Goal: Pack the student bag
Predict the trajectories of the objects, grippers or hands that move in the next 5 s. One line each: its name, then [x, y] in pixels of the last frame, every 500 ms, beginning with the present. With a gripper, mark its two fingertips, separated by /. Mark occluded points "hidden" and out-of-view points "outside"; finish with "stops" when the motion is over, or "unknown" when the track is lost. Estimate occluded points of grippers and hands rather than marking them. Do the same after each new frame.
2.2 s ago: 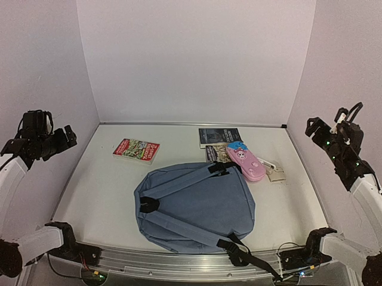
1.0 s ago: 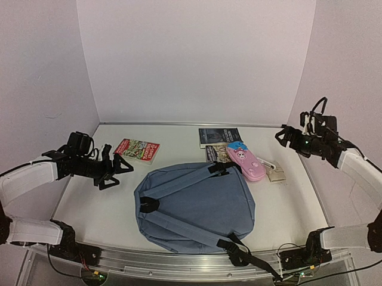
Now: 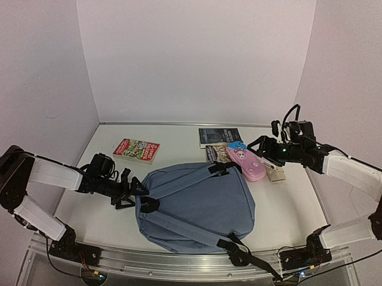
blue backpack: [196, 208] [199, 207] [194, 196] [141, 152] [126, 137] [126, 133] [137, 148] [152, 168] [167, 188] [170, 192] [172, 191]
red paperback book: [137, 151] [137, 151] [137, 151] hidden hidden [134, 150] [132, 149] [131, 149] stops
left gripper: [149, 192]/[137, 204] [150, 192]/[144, 198] [146, 174]/[145, 176] [109, 121]/[108, 124] [110, 107]/[109, 109] [124, 103]/[122, 105] [133, 115]/[127, 118] [141, 132]/[129, 136] [149, 149]/[132, 154] [150, 156]/[132, 162] [146, 159]/[127, 167]
right gripper: [247, 147]/[261, 157] [247, 147]/[261, 157] [248, 146]/[262, 156] [250, 144]/[264, 155] [250, 145]/[263, 155] [250, 145]/[263, 155] [242, 159]/[256, 169] [233, 175]/[247, 185] [224, 192]/[238, 201] [214, 205]/[226, 211] [216, 205]/[224, 209]

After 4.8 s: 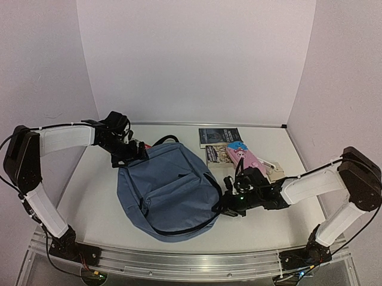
blue backpack: [170, 192] [173, 189] [176, 190] [178, 191] [182, 196] [185, 200] [187, 202] [187, 202] [185, 201] [181, 198] [181, 198]
left gripper: [149, 159]/[130, 165] [144, 159]/[124, 170] [137, 180]/[120, 191] [137, 189]/[125, 197] [138, 193]/[131, 199] [140, 198]/[136, 201] [140, 200]/[138, 202] [140, 200]/[138, 202] [138, 200]/[136, 202] [136, 197]/[135, 199] [136, 196]/[134, 198]
right gripper: [212, 209]/[221, 213] [221, 200]/[226, 204] [226, 176]/[234, 181] [212, 156]/[225, 165] [188, 181]/[199, 189] [164, 206]/[174, 212] [154, 217]/[163, 222] [155, 215]/[162, 221] [154, 217]/[160, 222] [160, 221]/[164, 225] [156, 217]/[161, 221]

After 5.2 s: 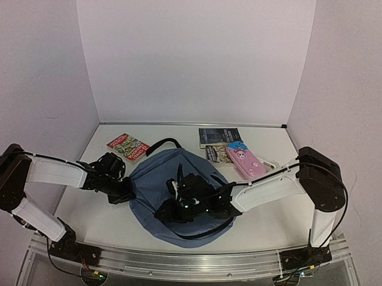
blue backpack: [181, 198] [180, 198] [180, 198] [180, 198] [179, 197] [177, 196] [176, 195] stops
left gripper: [136, 196]/[134, 198] [135, 197]/[134, 199] [134, 197]/[133, 199] [134, 197]/[133, 200] [133, 198]/[132, 200] [133, 198]/[131, 200] [132, 198]/[130, 200] [131, 197]/[130, 200] [132, 193]/[128, 197] [133, 186]/[126, 191] [135, 179]/[123, 186]
right gripper: [155, 215]/[160, 220] [155, 218]/[158, 220] [156, 214]/[158, 216] [156, 214]/[158, 216] [160, 215]/[162, 216] [164, 216]/[166, 217] [166, 218]/[168, 219] [173, 221]/[176, 224] [177, 220]/[181, 225] [174, 216]/[181, 225] [172, 212]/[181, 224]

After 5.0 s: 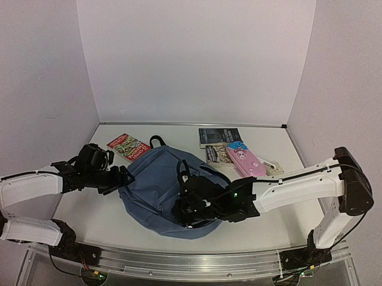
left gripper: [135, 179]/[123, 186] [156, 189]/[143, 196] [179, 199]/[165, 204] [183, 209]/[170, 213] [187, 219]/[179, 222] [189, 220]/[184, 223] [188, 220]/[183, 223] [186, 219]/[182, 223] stops
right gripper: [172, 212]/[181, 224] [169, 211]/[177, 222] [182, 213]/[190, 223] [188, 218]/[192, 225] [191, 222]/[193, 225] stops

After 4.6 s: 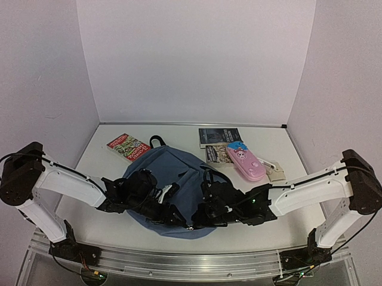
blue backpack: [174, 192] [174, 192] [174, 192] [173, 192] [169, 191] [167, 192] stops
left gripper: [186, 223]/[184, 225] [184, 222]/[183, 224] [178, 220]/[176, 222] [164, 215]/[162, 217] [145, 210]/[143, 212] [137, 209]/[135, 211] [153, 200]/[146, 203] [188, 202]/[174, 206] [201, 218]/[188, 221] [205, 222]/[195, 225] [203, 221]/[193, 225]
right gripper: [192, 223]/[194, 226] [193, 223]/[195, 225] [196, 223]/[197, 224] [200, 220]/[202, 222] [202, 217]/[203, 220] [206, 214]/[208, 216] [211, 210]/[213, 212] stops

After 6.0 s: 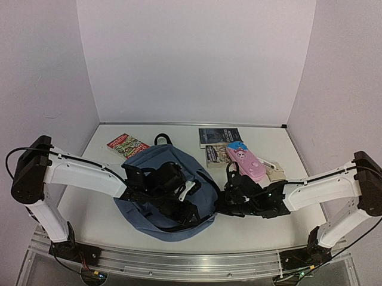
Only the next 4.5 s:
left gripper: [199, 221]/[190, 225] [196, 225]/[190, 227] [195, 227]/[191, 229] [191, 230]/[188, 232] [194, 232]/[186, 235] [203, 222]/[197, 225] [212, 213]/[207, 214] [212, 213]/[208, 214] [211, 215]/[206, 217] [208, 217]/[203, 220]
right gripper: [214, 210]/[216, 212] [214, 210]/[216, 212] [218, 205]/[219, 207] [224, 192]/[225, 195] [223, 182]/[225, 184] [224, 184]/[225, 186] stops

